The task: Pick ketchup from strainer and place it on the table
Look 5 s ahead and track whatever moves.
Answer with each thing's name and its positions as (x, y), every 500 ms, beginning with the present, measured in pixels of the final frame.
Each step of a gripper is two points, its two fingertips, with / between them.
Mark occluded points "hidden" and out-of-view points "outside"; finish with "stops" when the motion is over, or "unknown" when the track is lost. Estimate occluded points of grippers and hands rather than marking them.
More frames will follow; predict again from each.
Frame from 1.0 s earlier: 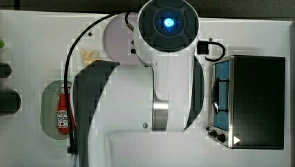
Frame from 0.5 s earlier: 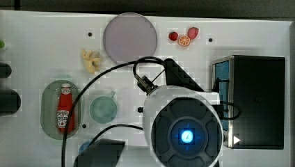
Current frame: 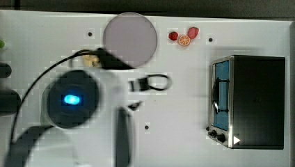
red ketchup bottle: hidden (66, 109) (66, 109) (66, 109) (66, 109) (64, 107) (58, 104) (56, 96) (98, 77) (140, 59) (169, 60)
gripper: (129, 98)/(103, 82) (69, 105)/(42, 101) (49, 112)/(23, 112) (59, 112)/(36, 113) (69, 121)/(49, 121) (68, 120)/(55, 120) (64, 122)/(50, 120) (35, 111)/(17, 106) (50, 89)/(32, 81) (123, 66)/(109, 56) (166, 73)/(152, 64)

